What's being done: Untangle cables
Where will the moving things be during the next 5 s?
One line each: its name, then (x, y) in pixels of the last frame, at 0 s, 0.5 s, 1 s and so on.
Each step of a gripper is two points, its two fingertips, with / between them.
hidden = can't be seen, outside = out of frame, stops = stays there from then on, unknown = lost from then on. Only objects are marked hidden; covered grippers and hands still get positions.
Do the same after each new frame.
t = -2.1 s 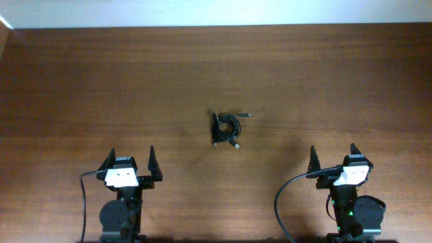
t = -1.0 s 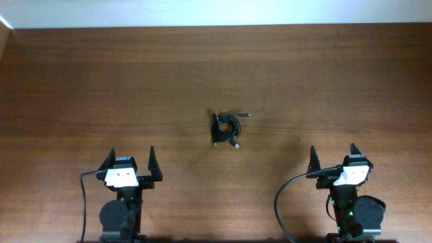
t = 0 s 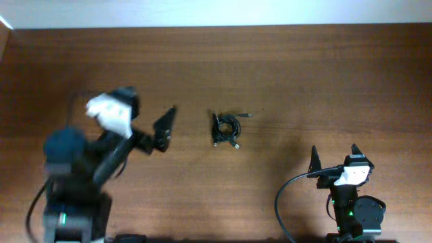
thin black cable: (225, 128) (225, 128) (225, 130) (225, 131) (225, 126) (235, 122) (253, 121) (269, 118) (272, 119) (269, 120) (265, 122)
long thick black cable: (227, 129) (227, 129) (228, 131) (228, 132) (228, 128) (238, 124) (256, 123) (271, 120) (276, 121) (273, 122) (271, 122)
coiled black USB cable: (227, 128) (227, 128) (228, 130) (228, 132) (228, 127) (237, 123) (255, 122) (271, 119) (274, 119) (271, 120) (268, 122)
robot's left gripper: (134, 89)/(174, 106) (172, 104)/(201, 107) (200, 130)/(221, 127) (213, 132)/(223, 130) (217, 127)/(217, 127) (219, 117)/(219, 117) (247, 120)/(247, 120) (257, 112)/(257, 112) (263, 118)/(263, 118) (262, 119)/(262, 119) (253, 124)/(253, 124)
robot's right gripper: (314, 146)/(351, 145) (315, 146)/(351, 145) (315, 146)/(351, 145) (315, 146)/(351, 145) (315, 146)/(351, 145) (295, 154)/(326, 144) (305, 164)/(336, 155) (304, 156)/(317, 163) (291, 135)/(301, 148) (281, 116)/(288, 123) (284, 124)/(284, 124)

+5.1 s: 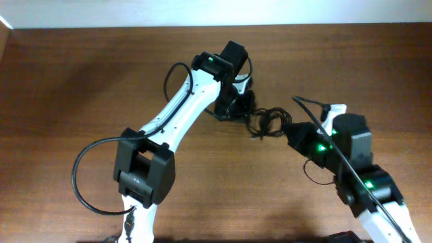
thin black cable: (265, 122) (258, 119) (252, 117) (246, 114) (237, 93) (235, 107) (232, 122) (230, 133) stops
long thick black cable: (271, 122) (266, 119) (260, 116) (255, 113) (241, 91) (237, 116) (233, 141) (228, 163) (221, 171) stops
coiled black USB cable: (267, 122) (261, 119) (254, 117) (247, 114) (236, 95) (233, 107) (230, 120) (228, 130) stops
robot's left gripper: (248, 121)/(248, 121) (237, 116)/(237, 116) (201, 113)/(212, 110) (194, 113)/(219, 108) (194, 113)/(219, 108) (194, 114)/(219, 109) (194, 114)/(220, 109) (213, 114)/(237, 112) (195, 128)/(220, 129) (193, 142)/(206, 143) (203, 149)/(217, 150)
robot's right gripper: (286, 126)/(286, 126) (302, 128)/(302, 128) (279, 118)/(279, 118) (272, 111)/(272, 111) (258, 93)/(258, 93) (263, 119)/(263, 119) (258, 109)/(261, 112) (258, 118)/(261, 121) (262, 133)/(274, 142) stops

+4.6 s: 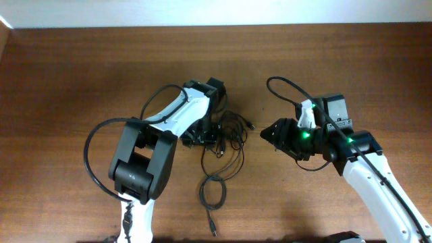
thin black cable: (228, 134) (229, 134) (241, 130) (259, 113) (271, 102) (269, 105) (272, 98) (264, 91) (258, 81) (260, 82) (273, 100)
robot's left gripper: (191, 148)/(206, 149) (204, 147)/(216, 148) (217, 118)/(217, 118) (272, 92)/(272, 92) (260, 89)/(260, 89) (266, 84)/(266, 84) (266, 83)/(266, 83) (246, 66)/(246, 66) (250, 47)/(250, 47) (230, 52)/(230, 52) (278, 83)/(278, 83)
robot's right gripper: (262, 134)/(274, 143) (262, 134)/(275, 142) (262, 133)/(276, 143) (261, 121)/(279, 132) (294, 124)/(315, 136) (268, 116)/(287, 127) (297, 117)/(318, 132) (268, 127)/(286, 137) (265, 119)/(288, 124) (279, 110)/(300, 117) (297, 85)/(320, 101)

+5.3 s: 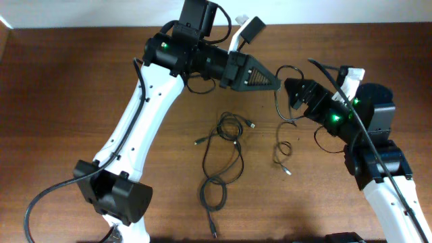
thin black cable: (286, 120) (270, 115) (267, 122) (265, 129) (266, 133) (284, 123) (289, 124) (288, 117) (288, 110) (289, 103) (301, 93)
robot's left gripper: (278, 84)/(278, 84) (285, 79)/(285, 80) (249, 69)/(256, 78) (233, 90)/(252, 100) (255, 126)/(267, 135) (285, 110)/(285, 110) (303, 103)/(303, 103) (302, 90)/(302, 90) (299, 66)/(299, 66) (293, 67)/(293, 67) (307, 66)/(307, 66)
robot's right gripper: (286, 83)/(305, 95) (275, 89)/(280, 114) (272, 92)/(274, 101) (294, 102)/(305, 128) (299, 114)/(313, 140) (306, 116)/(322, 142) (299, 102)/(317, 120) (285, 98)/(295, 105) (290, 123)/(304, 137) (322, 103)/(337, 119) (328, 98)/(344, 97)

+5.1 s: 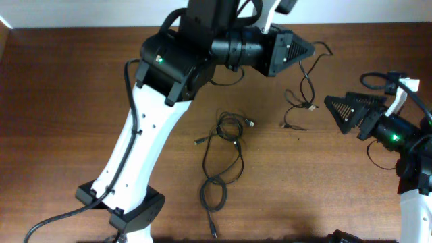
thin black cable: (304, 90) (303, 96) (303, 101) (299, 109) (291, 119) (283, 127) (277, 130) (276, 129) (276, 130) (276, 132) (276, 120)
robot's left gripper: (310, 51)/(310, 51) (315, 53)/(315, 53) (274, 51)/(279, 50) (215, 55)/(250, 61) (276, 76)/(299, 105) (292, 63)/(310, 88) (276, 64)/(293, 89) (283, 69)/(293, 94) (282, 63)/(293, 88) (290, 70)/(297, 91) (295, 77)/(298, 85)
robot's right gripper: (327, 98)/(345, 94) (300, 73)/(326, 57) (315, 57)/(315, 57) (315, 65)/(315, 65) (314, 78)/(314, 78) (298, 90)/(298, 90) (291, 94)/(291, 94) (289, 96)/(289, 96) (286, 99)/(286, 99) stops

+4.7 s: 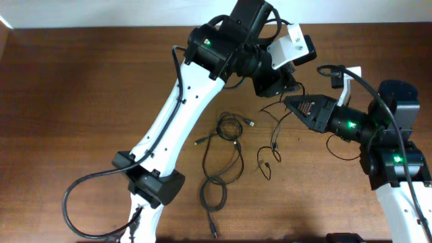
thin black cable: (275, 132) (277, 112) (279, 91) (282, 47) (167, 28) (107, 36) (102, 47) (105, 46) stops
robot's left gripper: (292, 73)/(297, 89) (298, 82)/(298, 82) (285, 56)/(285, 56) outside outside (38, 25)/(54, 23) (31, 54)/(58, 44) (71, 70)/(93, 52) (45, 83)/(66, 67) (37, 66)/(56, 58) (37, 64)/(38, 64)
robot's right gripper: (285, 100)/(285, 100) (285, 100)/(286, 100) (289, 106)/(304, 115) (290, 117)/(306, 130) (289, 123)/(307, 134) (288, 127)/(307, 138) (288, 127)/(307, 138) (287, 131)/(306, 143) (286, 133)/(305, 145) stops

